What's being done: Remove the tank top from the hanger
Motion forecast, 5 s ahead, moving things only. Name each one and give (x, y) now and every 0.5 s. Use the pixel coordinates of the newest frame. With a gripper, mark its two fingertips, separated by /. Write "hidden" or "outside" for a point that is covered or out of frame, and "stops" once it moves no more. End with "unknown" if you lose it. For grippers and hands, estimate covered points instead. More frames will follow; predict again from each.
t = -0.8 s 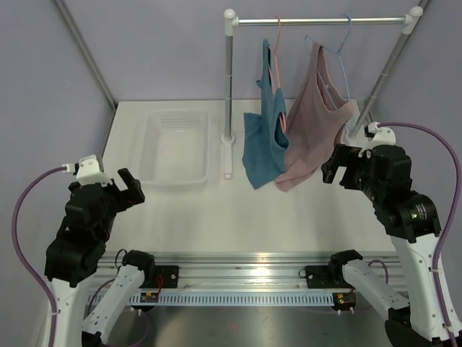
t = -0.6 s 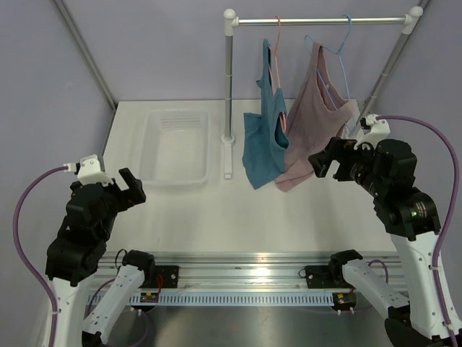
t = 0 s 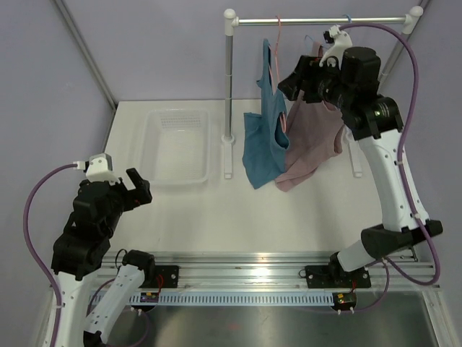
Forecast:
blue tank top: (264, 132) (267, 131) (270, 128) (277, 134) (287, 161) (281, 172) (272, 177) (268, 190) (267, 209) (265, 216) (265, 216)
pink wire hanger: (278, 80) (282, 80) (287, 75) (296, 81) (302, 114) (301, 138) (297, 157) (302, 149) (312, 121) (312, 79) (312, 60)
robot's left gripper: (118, 189)/(147, 182) (121, 190)/(150, 183) (129, 188)/(157, 183) (151, 153)/(178, 153) (220, 102)/(250, 113) (255, 110)/(259, 112) (224, 103)/(225, 103) (224, 137)/(224, 137) (244, 175)/(244, 175) (233, 170)/(256, 183) (224, 181)/(249, 197)
robot's right gripper: (280, 86)/(299, 85) (275, 77)/(281, 76) (282, 75)/(282, 75) (292, 77)/(292, 77) (298, 126)/(298, 126) (298, 142)/(298, 142) (291, 167)/(291, 167) (298, 158)/(298, 158) (302, 113)/(302, 113) (310, 88)/(310, 88) (308, 64)/(308, 64)

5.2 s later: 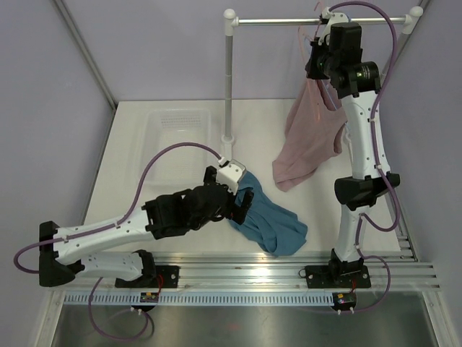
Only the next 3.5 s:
blue tank top: (265, 216) (265, 216) (264, 215) (263, 212) (239, 177) (172, 125) (176, 137) (180, 149)
pink wire hanger: (313, 59) (306, 71) (308, 70) (309, 69) (308, 71) (309, 69) (308, 71) (306, 73)
robot's left gripper: (226, 187)/(250, 203) (251, 202)/(273, 219) (262, 219)/(279, 234) (267, 219)/(268, 219) (232, 160)/(232, 160) (172, 108)/(173, 108) (166, 115)/(182, 113) (130, 123)/(159, 116)
robot's right gripper: (308, 68)/(308, 68) (300, 75)/(323, 75) (324, 109)/(355, 106) (319, 123)/(348, 119) (322, 128)/(351, 126) (317, 136)/(346, 134) (317, 147)/(346, 145) (330, 152)/(361, 153)

